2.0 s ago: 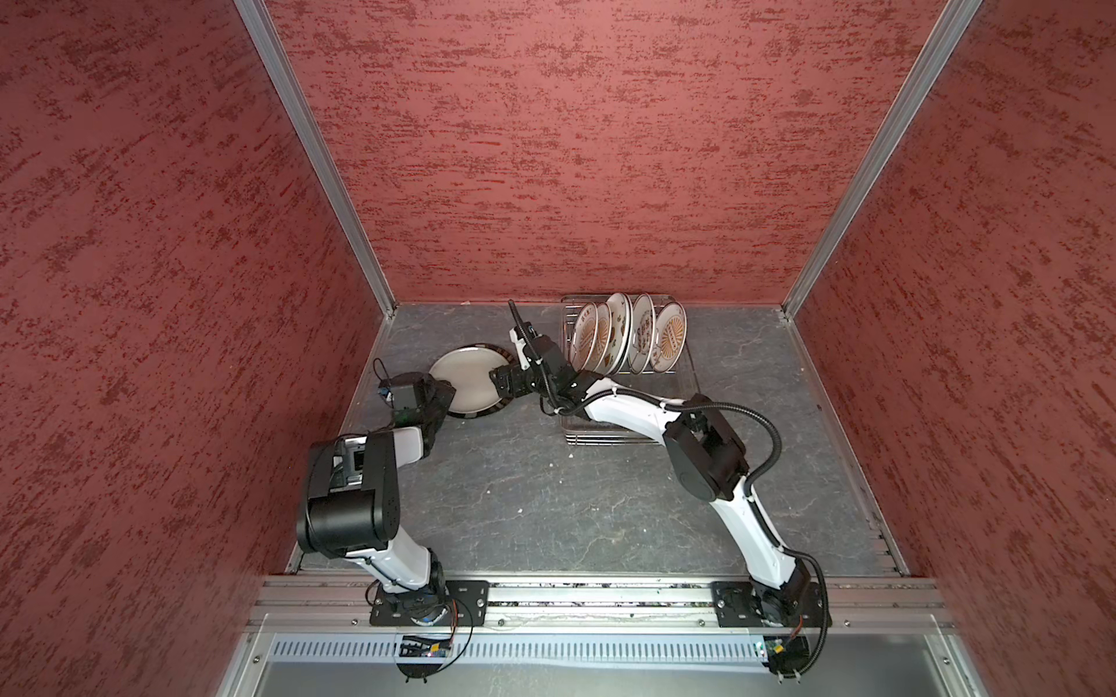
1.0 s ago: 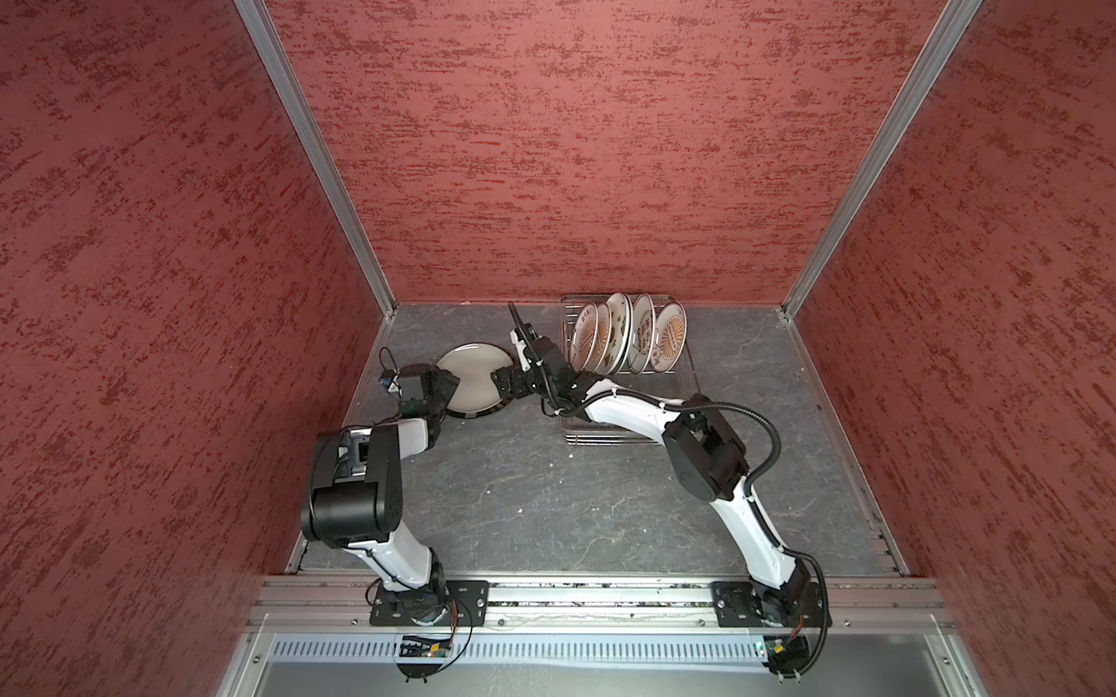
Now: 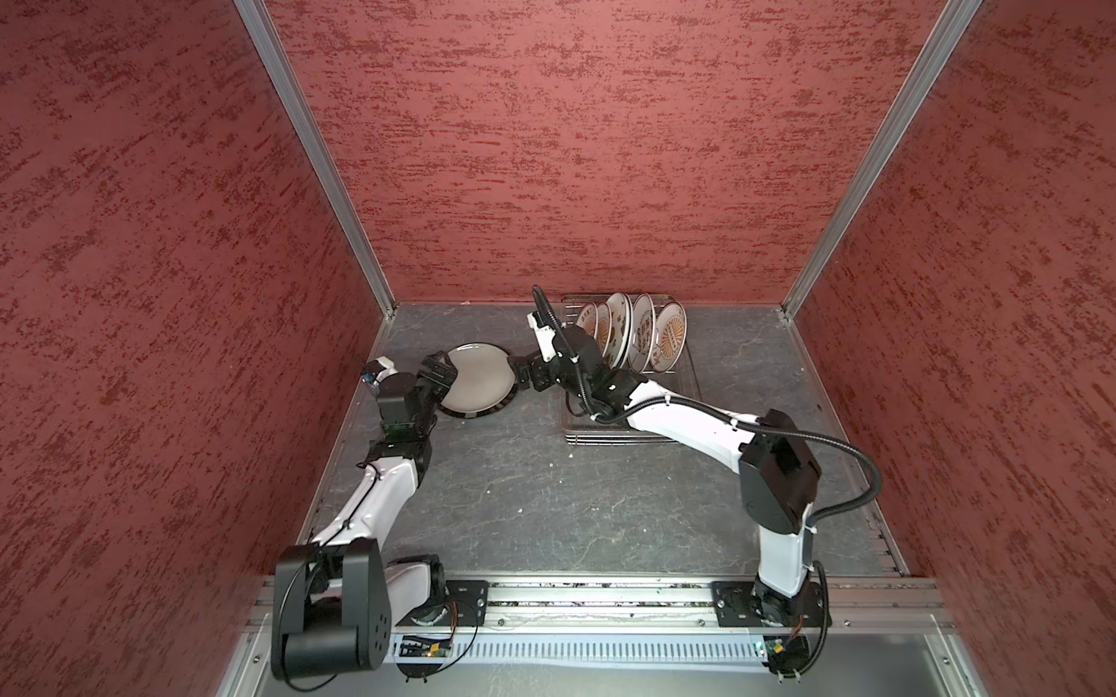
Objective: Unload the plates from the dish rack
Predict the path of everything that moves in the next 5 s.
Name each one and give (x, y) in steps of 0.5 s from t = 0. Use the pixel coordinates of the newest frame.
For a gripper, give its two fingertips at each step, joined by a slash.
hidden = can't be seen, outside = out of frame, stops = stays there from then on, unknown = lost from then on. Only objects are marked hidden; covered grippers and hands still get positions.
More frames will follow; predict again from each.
robot's left gripper: (425, 384)/(445, 353) (507, 378)/(532, 368) (543, 384)/(568, 381) (558, 392)/(583, 389) (570, 390)/(595, 385) (574, 389)/(598, 384) (574, 386)/(598, 380) (559, 383)/(582, 375) (554, 388)/(575, 378) stops
robot's right gripper: (510, 359)/(547, 341) (560, 338)/(601, 328) (605, 303)/(629, 304) (611, 305)/(623, 305) (621, 304)/(630, 305) (625, 306)/(632, 307) (622, 310)/(629, 310) (619, 311)/(623, 311) (616, 309)/(620, 308) (617, 308)/(621, 308) (632, 295)/(636, 294)

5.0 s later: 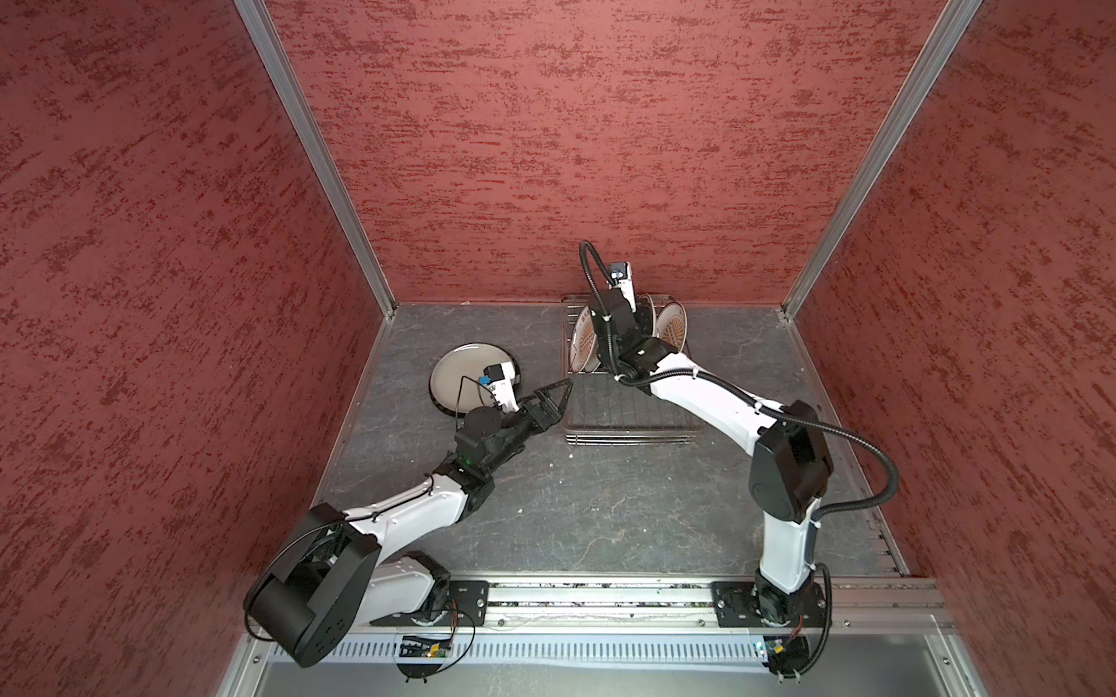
white watermelon-pattern plate: hidden (635, 332) (657, 346) (662, 382) (650, 402) (646, 403) (642, 401) (630, 400) (605, 396) (559, 386) (514, 380)
robot's left gripper: (550, 392)/(571, 382) (557, 390)/(580, 388) (568, 401)/(593, 409) (570, 411)/(596, 416) (603, 404)/(614, 404) (608, 405)/(612, 404) (605, 402)/(608, 401) (592, 402)/(594, 400) (572, 401)/(574, 399) (527, 398)/(529, 396) (480, 394)/(481, 392)
robot's right gripper: (632, 295)/(636, 294) (654, 296)/(658, 296) (683, 331)/(688, 331) (693, 376)/(696, 377) (686, 384)/(687, 385) (686, 388)/(686, 388) (671, 390)/(678, 392) (651, 381)/(668, 381) (647, 381)/(666, 381) (626, 386)/(644, 381) (554, 379)/(580, 370)

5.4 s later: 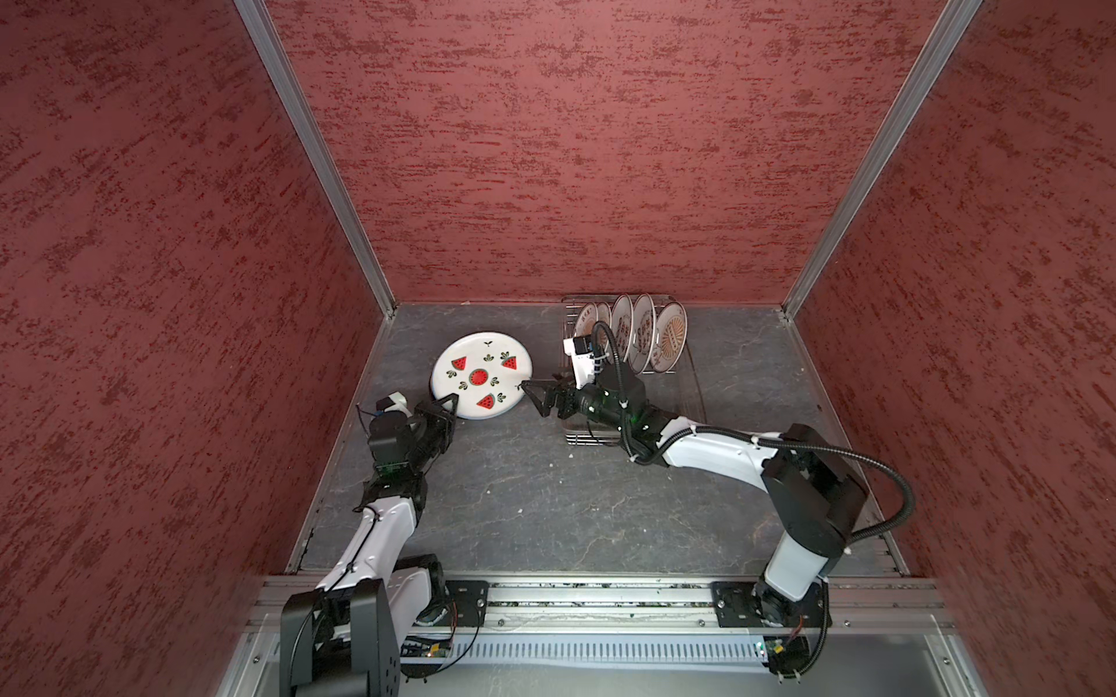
robot's left gripper: (457, 398)/(457, 395) (439, 401)/(439, 397) (441, 401)/(442, 397) (442, 396)/(443, 393) (443, 393)/(445, 385) (442, 398)/(447, 383) (441, 401)/(449, 381) (436, 401)/(446, 380) (434, 397)/(445, 376) stops
robot's right gripper: (523, 384)/(552, 372) (499, 389)/(529, 375) (495, 391)/(525, 378) stops

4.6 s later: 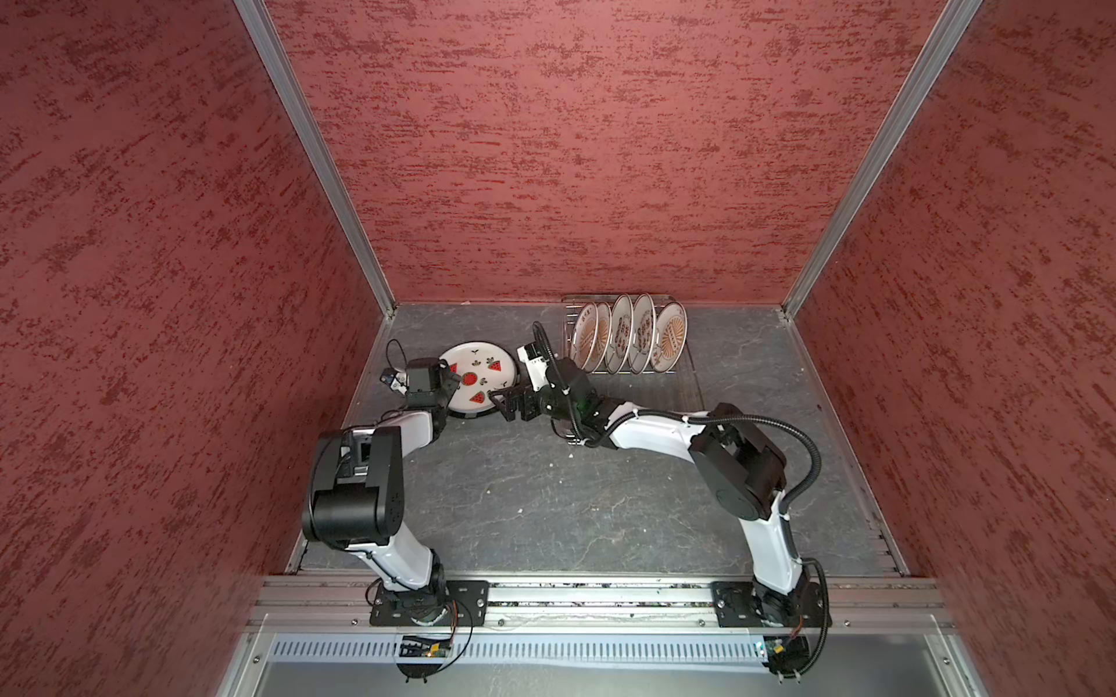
robot's left gripper: (433, 398)/(447, 372) (433, 393)/(448, 366) (432, 391)/(452, 361) (431, 389)/(452, 357) (487, 389)/(511, 375) (524, 413)/(546, 410) (544, 408)/(571, 411) (546, 398)/(577, 397) (552, 403)/(582, 401) stops
robot's right gripper: (491, 394)/(522, 381) (491, 398)/(522, 385) (491, 398)/(522, 385) (499, 396)/(530, 381) (526, 383)/(560, 368) (587, 357)/(631, 356) (605, 336)/(640, 337) (622, 318)/(643, 320) (628, 323)/(640, 324) stops

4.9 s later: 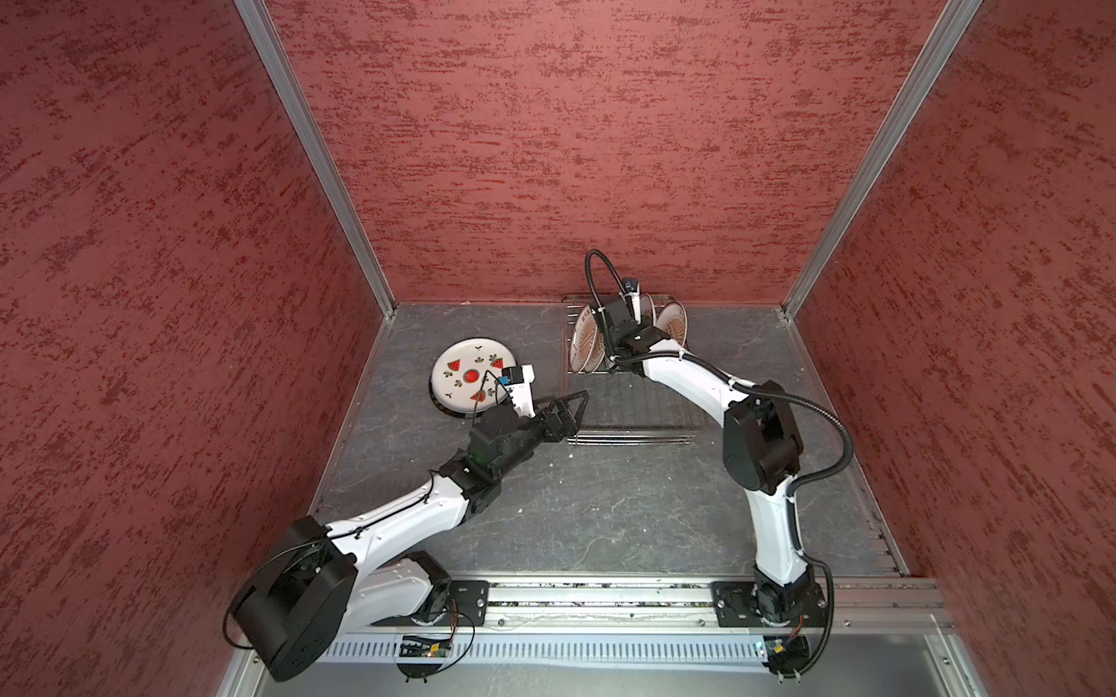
white plate with red lettering: hidden hidden (628, 331) (657, 333) (670, 357) (657, 381) (652, 389) (654, 392) (640, 382) (596, 377) (551, 384)
robot's left gripper: (557, 398)/(587, 395) (558, 398)/(587, 394) (559, 398)/(588, 394) (569, 398)/(596, 399) (586, 406)/(613, 411) (610, 393)/(628, 394) (616, 396)/(623, 396) (619, 396)/(622, 396) (606, 389)/(608, 388) (572, 384)/(573, 383) (518, 401)/(519, 400)
robot's right gripper: (634, 320)/(639, 320) (638, 315)/(640, 315) (659, 304)/(662, 304) (686, 322)/(689, 323) (704, 357)/(706, 357) (689, 377)/(690, 377) (686, 380)/(687, 380) (682, 381)/(690, 381) (673, 383)/(692, 386) (673, 380)/(694, 380) (641, 366)/(666, 363)

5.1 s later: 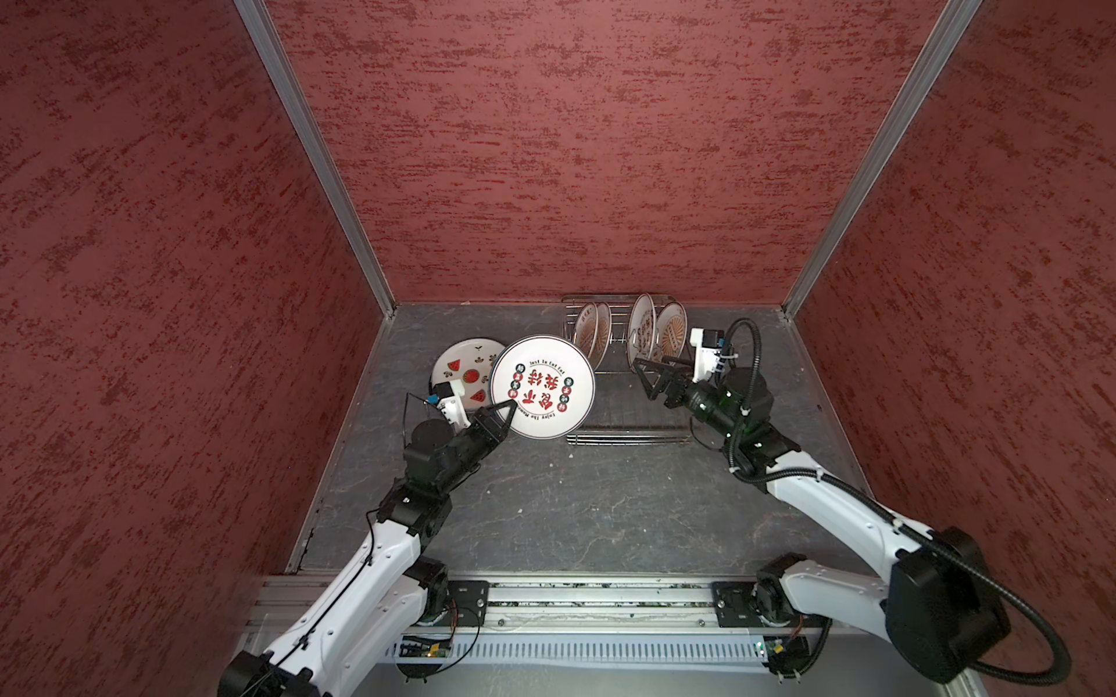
white plate with red lettering: (542, 387) (518, 403) (506, 418) (506, 447) (507, 450) stops
robot's left gripper: (514, 404)/(515, 403) (493, 421)/(494, 419) (481, 437)/(482, 435) (482, 464)/(484, 462) (484, 471)/(485, 468) (481, 483)/(486, 469) (474, 488)/(487, 450) (442, 481)/(461, 441) (477, 420)/(511, 398) (541, 368)/(575, 363) (574, 365)/(606, 363)
robot's right gripper: (634, 362)/(661, 359) (601, 355)/(632, 348) (569, 384)/(600, 370) (549, 397)/(579, 378) (538, 406)/(570, 383) (540, 406)/(573, 383) (547, 393)/(582, 374) (603, 350)/(642, 344) (652, 315)/(692, 320) (652, 296)/(681, 301) (649, 305)/(664, 306)

